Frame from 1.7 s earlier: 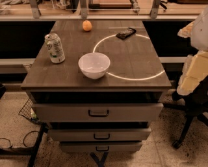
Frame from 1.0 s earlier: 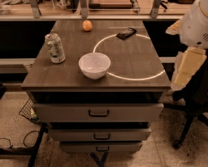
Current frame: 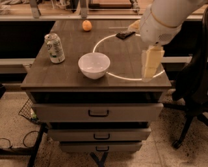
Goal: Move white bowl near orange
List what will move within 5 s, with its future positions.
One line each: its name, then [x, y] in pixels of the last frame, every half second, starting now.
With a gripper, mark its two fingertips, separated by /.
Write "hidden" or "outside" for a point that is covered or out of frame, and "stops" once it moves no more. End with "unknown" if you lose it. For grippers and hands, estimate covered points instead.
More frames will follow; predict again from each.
white bowl: [94, 66] [94, 66] [94, 66] [94, 66] [94, 66] [94, 66] [94, 66] [93, 66] [92, 63] [92, 60] [92, 56]
robot gripper: [146, 81]/[128, 28] [131, 85]/[114, 37] [123, 87]/[107, 41] [120, 88]/[102, 43] [115, 91]/[93, 49] [108, 92]/[88, 60] [101, 87]/[90, 68] [97, 81]/[93, 71] [97, 77]/[94, 68] [98, 71]/[94, 62] [99, 66]/[95, 57]

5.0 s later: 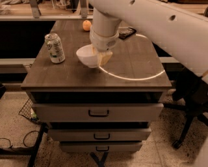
white bowl: [92, 56] [100, 44] [108, 32] [113, 22] [110, 17] [107, 15] [106, 22] [104, 28] [102, 29] stops
robot gripper: [99, 66]/[95, 57] [107, 54]/[104, 45] [115, 42]/[112, 34] [119, 32]/[116, 25] [115, 28]/[113, 20] [112, 27]/[110, 19] [110, 32]/[108, 25] [108, 37]/[106, 30] [106, 39]/[105, 32] [105, 40]/[103, 32] [105, 40]/[102, 30]

